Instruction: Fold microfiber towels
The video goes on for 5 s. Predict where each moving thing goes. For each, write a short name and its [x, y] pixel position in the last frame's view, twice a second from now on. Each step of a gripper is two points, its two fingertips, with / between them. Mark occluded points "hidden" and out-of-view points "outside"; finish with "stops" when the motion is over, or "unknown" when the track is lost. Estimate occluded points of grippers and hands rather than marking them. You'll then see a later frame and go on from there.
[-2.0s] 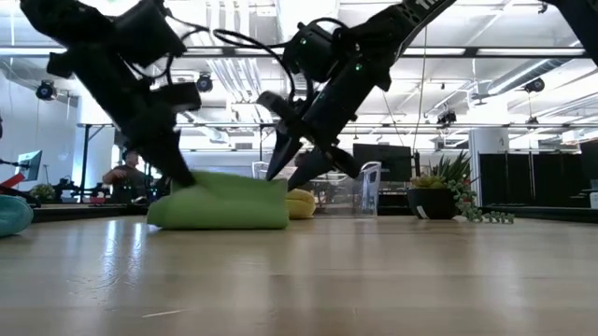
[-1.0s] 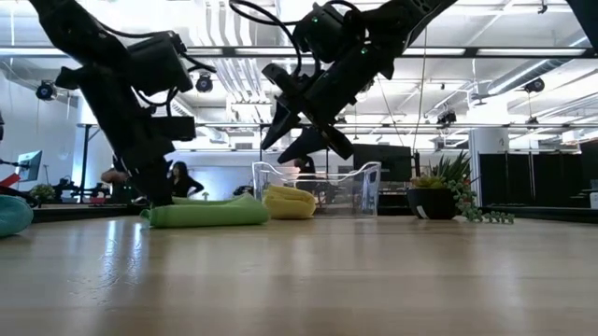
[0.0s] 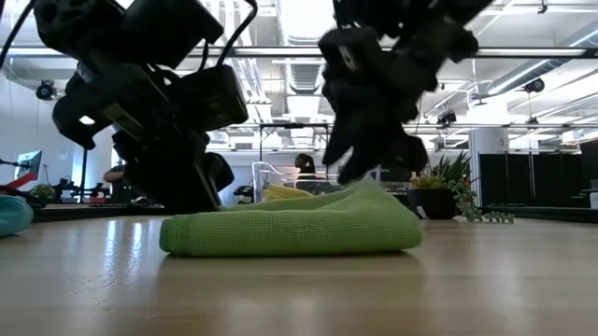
green microfiber towel: [292, 227] [295, 227] [298, 222] [293, 210] [291, 213] [295, 219] [302, 219] [302, 219] [315, 220] [328, 221] [328, 221]
robot's left gripper: [218, 245]/[218, 244] [226, 236]/[225, 236] [240, 211]/[239, 211] [232, 210]/[232, 210] [248, 203]/[248, 203] [255, 179]/[261, 176] [243, 185]/[245, 179] [271, 191]/[268, 182] [271, 197]/[271, 197] [300, 173]/[300, 172] [316, 234]/[316, 234]
robot's right gripper: [329, 164]/[341, 180] [356, 215]/[369, 225] [363, 233]/[374, 237] [363, 234]/[374, 238] [363, 234]/[374, 238] [363, 233]/[374, 238] [384, 183]/[396, 189] [325, 142]/[340, 161] [373, 197]/[391, 208] [375, 103]/[391, 122] [384, 132]/[409, 156]

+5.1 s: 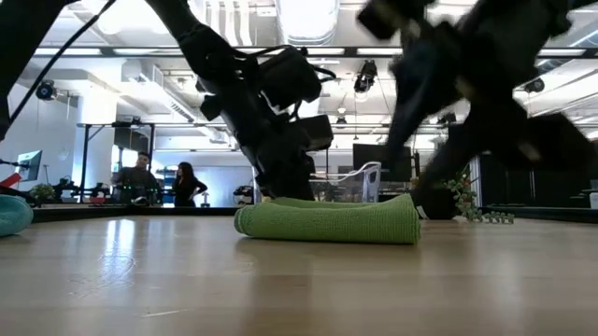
green microfiber towel: [328, 221] [319, 222] [313, 222] stops
robot's left gripper: [311, 237]/[311, 237] [270, 236]/[270, 236] [250, 179]/[249, 179] [237, 179]/[237, 170] [223, 223]/[239, 188] [218, 250]/[242, 211] [236, 242]/[261, 201] [230, 259]/[255, 215] [225, 252]/[246, 207] [235, 247]/[255, 210] [242, 246]/[262, 208]
robot's right gripper: [387, 164]/[414, 187] [399, 208]/[422, 219] [384, 149]/[403, 163] [373, 147]/[390, 162] [370, 138]/[387, 155] [373, 132]/[390, 151] [372, 120]/[388, 139] [372, 120]/[388, 139] [372, 120]/[388, 139] [373, 119]/[388, 139] [386, 166]/[402, 187]

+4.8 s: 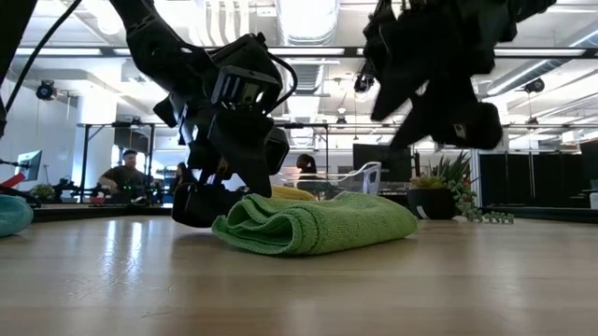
green microfiber towel: [313, 224] [313, 224] [312, 224] [304, 224] [295, 225] [293, 224] [291, 193] [299, 159] [315, 123] [327, 115] [341, 154]
robot's left gripper: [240, 246]/[259, 208] [243, 246]/[265, 209] [245, 246]/[267, 210] [245, 247]/[266, 211] [247, 239]/[249, 236] [250, 232]/[250, 231] [265, 181]/[266, 180] [286, 114]/[286, 114] [311, 88]/[311, 88] [321, 98]/[321, 98] [345, 139]/[345, 139]
robot's right gripper: [377, 126]/[391, 150] [426, 218]/[442, 225] [379, 238]/[399, 241] [354, 226]/[376, 233] [356, 227]/[377, 233] [385, 175]/[402, 180] [397, 87]/[411, 95] [435, 103]/[449, 111] [451, 107]/[465, 115] stops

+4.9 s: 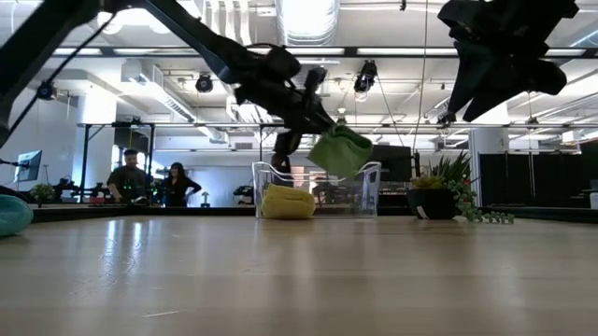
green microfiber towel: [340, 151] [344, 165] [346, 170] [349, 177] [346, 187] [344, 195] stops
robot's left gripper: [340, 133]/[340, 132] [344, 147]/[344, 147] [346, 168]/[347, 168] [356, 161]/[356, 161] [351, 168]/[355, 162] [334, 176]/[348, 160] [329, 157]/[344, 144] [346, 164]/[359, 152] [357, 179]/[370, 168] [355, 178]/[356, 177] [336, 179]/[337, 179]
robot's right gripper: [451, 113]/[464, 120] [460, 104]/[473, 113] [460, 104]/[473, 113] [460, 104]/[473, 113] [462, 102]/[475, 112] [458, 98]/[471, 108] [453, 93]/[466, 104] [458, 91]/[470, 103] [462, 91]/[474, 103] [468, 84]/[480, 98] [467, 84]/[479, 98]

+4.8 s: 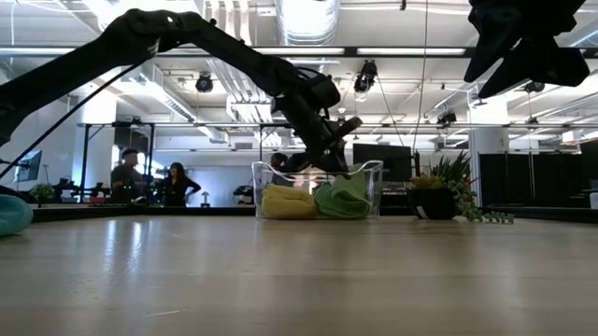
robot's left gripper: [347, 178]/[348, 177] [326, 184]/[327, 184] [314, 172]/[325, 167] [348, 148]/[351, 147] [336, 174]/[340, 174] [312, 186]/[319, 185] [288, 159]/[293, 155] [261, 168]/[265, 158] [255, 152]/[258, 143] [245, 112]/[248, 103] [234, 125]/[237, 116]
robot's right gripper: [467, 84]/[479, 97] [468, 85]/[479, 98] [468, 85]/[479, 98] [466, 85]/[476, 98] [466, 85]/[478, 98] [455, 73]/[466, 87] [365, 65]/[372, 79] [313, 150]/[323, 155] [310, 163]/[320, 165] [320, 176]/[320, 177] [314, 192]/[314, 192]

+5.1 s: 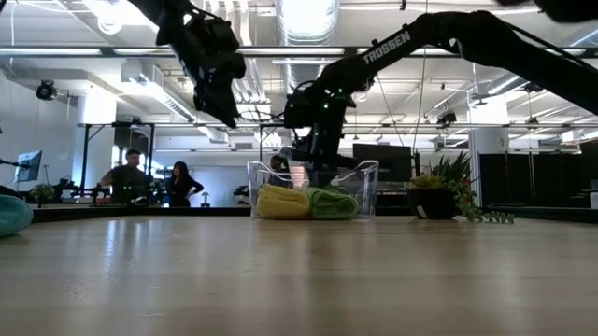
robot's left gripper: [234, 127]/[237, 118] [239, 142]/[243, 134] [235, 149]/[238, 140] [235, 151]/[239, 142] [237, 150]/[242, 140] [237, 150]/[242, 140] [239, 149]/[244, 139] [239, 151]/[243, 142] [241, 150]/[245, 141] [241, 150]/[245, 141] [229, 151]/[234, 141]
robot's right gripper: [314, 198]/[314, 198] [311, 187]/[311, 187] [309, 202]/[309, 202] [310, 198]/[310, 198] [310, 200]/[310, 200] [325, 184]/[325, 184] [340, 198]/[340, 198] [324, 185]/[324, 185] [328, 196]/[328, 196] [319, 194]/[319, 194] [339, 94]/[339, 94]

